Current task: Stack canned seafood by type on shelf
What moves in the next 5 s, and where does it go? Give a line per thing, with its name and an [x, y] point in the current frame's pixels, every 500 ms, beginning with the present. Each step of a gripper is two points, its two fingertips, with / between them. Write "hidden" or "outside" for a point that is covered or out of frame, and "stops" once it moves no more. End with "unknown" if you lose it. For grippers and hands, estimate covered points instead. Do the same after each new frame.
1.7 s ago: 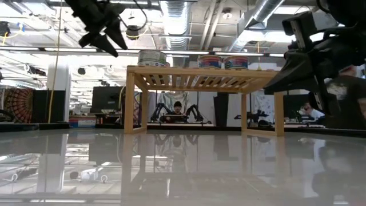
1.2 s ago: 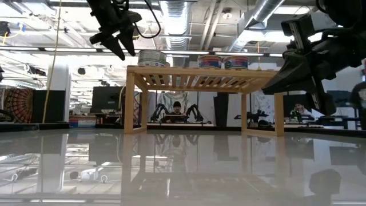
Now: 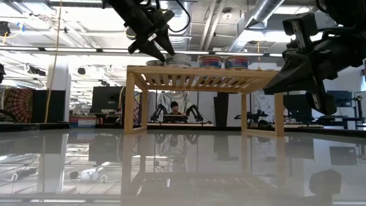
pale green and white can: [178, 61] [182, 62] [182, 62] [183, 62] [184, 64] stops
robot's left gripper: [166, 60]/[174, 55] [170, 52]/[178, 47] [176, 42]/[183, 38] [179, 60]/[186, 58] [180, 65]/[188, 64] [177, 66]/[184, 65] [175, 65]/[182, 65] [167, 46]/[174, 45] [134, 41]/[141, 33] [111, 60]/[117, 47] [110, 65]/[117, 53]
robot's right gripper: [264, 90]/[265, 92] [264, 90]/[265, 91] [264, 90]/[265, 92] [264, 90]/[265, 92] [264, 90]/[265, 92] [264, 90]/[265, 92] [264, 89]/[264, 91] [261, 80]/[261, 81] [263, 69]/[264, 70] [305, 71]/[307, 72] [333, 77]/[338, 79]

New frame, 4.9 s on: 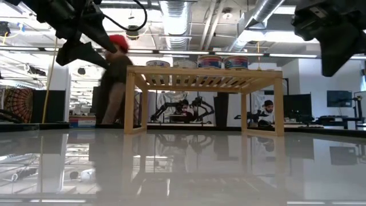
green Bumble Bee tuna can: hidden hidden hidden hidden [358, 134] [358, 134] [358, 134] [348, 135] [305, 139] [298, 139] [295, 139]
robot's left gripper: [109, 65]/[116, 52] [111, 72]/[118, 60] [116, 73]/[125, 61] [118, 71]/[128, 57] [118, 71]/[128, 57] [117, 70]/[126, 55] [116, 70]/[126, 56] [116, 70]/[126, 56] [116, 70]/[126, 56] [132, 82]/[144, 64] [163, 93]/[179, 72]
robot's right gripper: [327, 76]/[329, 77] [359, 84]/outside outside [362, 123]/outside [295, 70]/[305, 97] [335, 103]/[358, 111] [352, 111]/outside outside [325, 118]/[327, 119] [318, 106]/[322, 111] [320, 96]/[336, 118]

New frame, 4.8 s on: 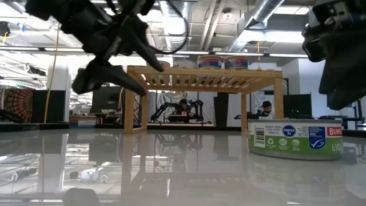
green Bumble Bee tuna can: [295, 139] [294, 139] [292, 139] [290, 139] [282, 139] [280, 138] [280, 138] [280, 138] [275, 139] [271, 139] [271, 140]
robot's left gripper: [146, 92]/[161, 72] [173, 92]/[190, 70] [173, 91]/[190, 68] [197, 102]/[215, 74] [201, 130]/[222, 104] [227, 133]/[249, 103] stops
robot's right gripper: [324, 95]/[334, 110] [310, 110]/[327, 132] [313, 125]/[318, 132] [309, 125]/[313, 130] [292, 120]/[296, 125] [298, 119]/[301, 124] [303, 119]/[307, 124] [301, 115]/[309, 128] [296, 110]/[304, 123] [288, 126]/[298, 139] [290, 126]/[298, 137]

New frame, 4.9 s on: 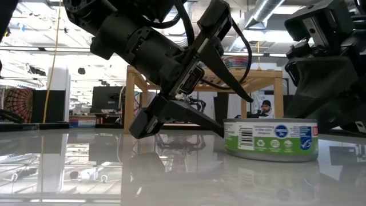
green Bumble Bee tuna can: [271, 140] [276, 139] [280, 138] [280, 136] [280, 133] [280, 128] [283, 118] [281, 120] [280, 104] [287, 64] [293, 28]
robot's left gripper: [229, 132]/[250, 103] [228, 132]/[251, 102] [228, 132]/[251, 102] [230, 129]/[253, 98] [221, 139]/[246, 107] [227, 138]/[251, 105] [244, 138]/[266, 104] [249, 131]/[263, 108] [252, 116]/[265, 95] [259, 95]/[267, 75] [283, 39]/[288, 18]
robot's right gripper: [290, 125]/[298, 138] [294, 128]/[297, 134] [294, 128]/[297, 134] [296, 133]/[299, 137] [298, 136]/[301, 140] [301, 141]/[304, 145] [305, 142]/[309, 147] [301, 136]/[304, 141] [305, 112]/[307, 116] [348, 97]/[350, 100] [362, 103]/outside

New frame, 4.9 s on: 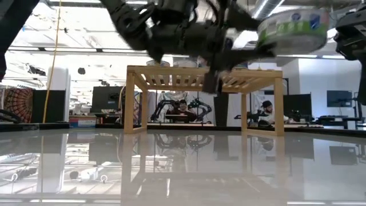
green Bumble Bee tuna can: [293, 32] [296, 13] [268, 38] [256, 43] [245, 48] [235, 53] [200, 47] [146, 34] [142, 53] [139, 59] [144, 61]
robot's left gripper: [275, 48]/[279, 29] [279, 18]/outside [257, 40]/[264, 29] [252, 41]/[259, 31] [233, 50]/[240, 42] [229, 51]/[236, 44] [192, 40]/[201, 34] [139, 32]/[148, 26] [134, 54]/[140, 46] [132, 62]/[137, 53] [137, 64]/[142, 56]
robot's right gripper: [362, 103]/outside [361, 109]/outside [358, 117]/[364, 120] [361, 84]/[364, 90] [365, 67]/[362, 82] [365, 67]/[361, 81] outside/[361, 81] [363, 67]/[359, 81] [340, 60]/[344, 76] [315, 58]/[324, 74] [303, 68]/[314, 83]

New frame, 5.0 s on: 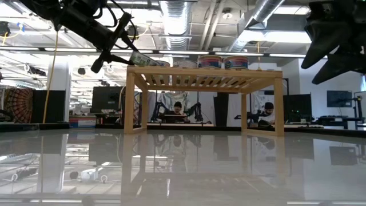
green Bumble Bee tuna can: [144, 61] [145, 60] [146, 60] [145, 59] [144, 58] [143, 59] [143, 59] [143, 59] [143, 59] [146, 58] [152, 57]
robot's left gripper: [137, 64]/[142, 56] [138, 63]/[143, 54] [138, 64]/[145, 50] [136, 62]/[145, 49] [142, 69]/[151, 56] [146, 63]/[154, 49] [143, 67]/[152, 54] [143, 67]/[152, 54] [142, 68]/[150, 56] [145, 63]/[149, 55] [152, 57]/[155, 49]

